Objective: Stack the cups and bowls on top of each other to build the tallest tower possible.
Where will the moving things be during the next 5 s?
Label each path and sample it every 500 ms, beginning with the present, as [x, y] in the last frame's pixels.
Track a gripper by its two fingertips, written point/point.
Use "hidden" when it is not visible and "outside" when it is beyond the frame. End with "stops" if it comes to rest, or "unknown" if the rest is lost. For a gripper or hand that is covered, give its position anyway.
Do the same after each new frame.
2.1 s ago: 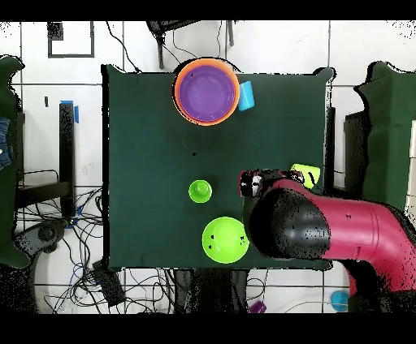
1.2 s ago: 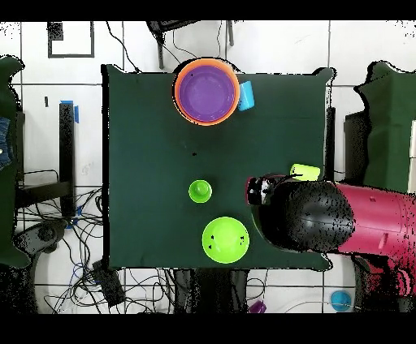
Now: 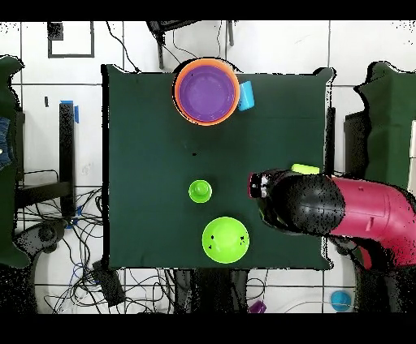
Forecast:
gripper: [266, 179]/[282, 180] [263, 180]/[279, 181] [267, 172]/[281, 173] [259, 178]/[272, 179] [252, 178]/[265, 179] [244, 175]/[257, 175] [229, 170]/[242, 171] [217, 170]/[229, 171] [208, 159]/[220, 160] [210, 155]/[222, 156] [215, 153]/[227, 153]

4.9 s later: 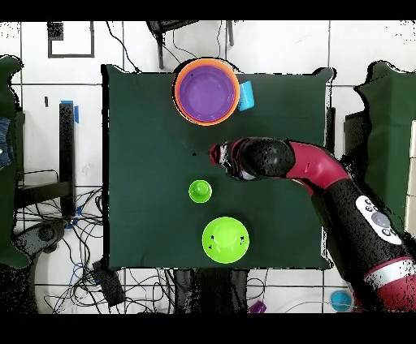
gripper: [214, 152]/[226, 152] [225, 168]/[239, 168] [237, 186]/[252, 186] [242, 198]/[257, 198] [250, 208]/[265, 211] [249, 214]/[265, 217] [251, 218]/[267, 221] [246, 210]/[261, 213] [238, 200]/[251, 202] [229, 202]/[241, 202] [223, 203]/[234, 204]

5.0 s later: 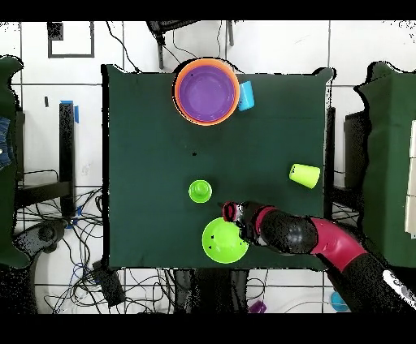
gripper: [223, 203]/[234, 204] [218, 210]/[227, 211] [224, 216]/[233, 216] [231, 211]/[240, 211] [242, 201]/[251, 201] [254, 190]/[264, 191] [248, 188]/[256, 190] [238, 190]/[246, 191] [235, 192]/[244, 192] [244, 201]/[252, 202] [248, 215]/[256, 215]

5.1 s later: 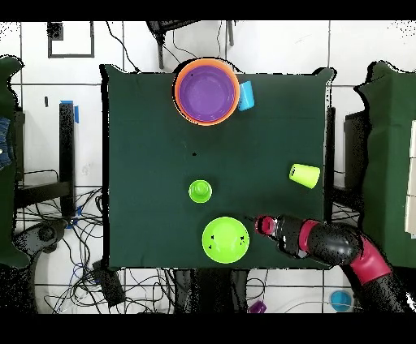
gripper: [248, 215]/[255, 216] [245, 216]/[254, 216] [242, 217]/[250, 217] [237, 213]/[246, 212] [235, 209]/[243, 208] [234, 209]/[242, 208] [234, 209]/[242, 208] [234, 209]/[242, 208] [238, 208]/[238, 208] [238, 208]/[238, 208] [234, 209]/[242, 208]

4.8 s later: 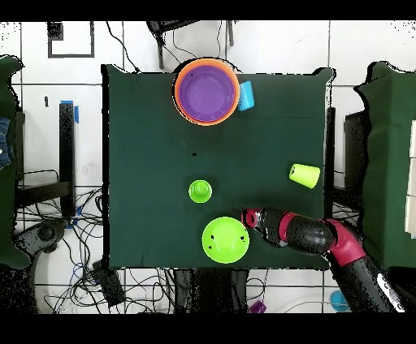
gripper: [235, 209]/[240, 208] [234, 209]/[242, 208] [234, 209]/[242, 208] [235, 209]/[243, 208] [235, 210]/[243, 209] [237, 214]/[245, 213] [236, 222]/[244, 222] [238, 234]/[245, 234] [238, 242]/[244, 243] [241, 246]/[241, 246] [240, 246]/[240, 246]

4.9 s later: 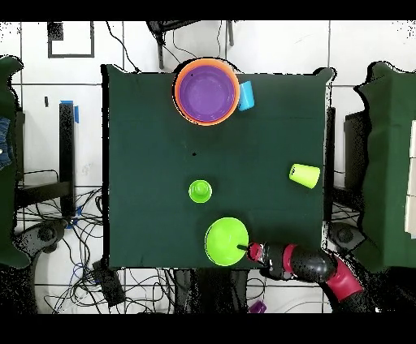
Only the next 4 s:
green bowl: [227, 241] [220, 234] [223, 213] [225, 190] [216, 158] [200, 118] [190, 83] [203, 73] [214, 73]
gripper: [240, 246]/[240, 246] [236, 235]/[236, 235] [243, 215]/[243, 215] [249, 189]/[249, 189] [247, 161]/[247, 161] [230, 113]/[230, 113] [218, 77]/[218, 77] [229, 71]/[229, 71] [240, 74]/[240, 74]

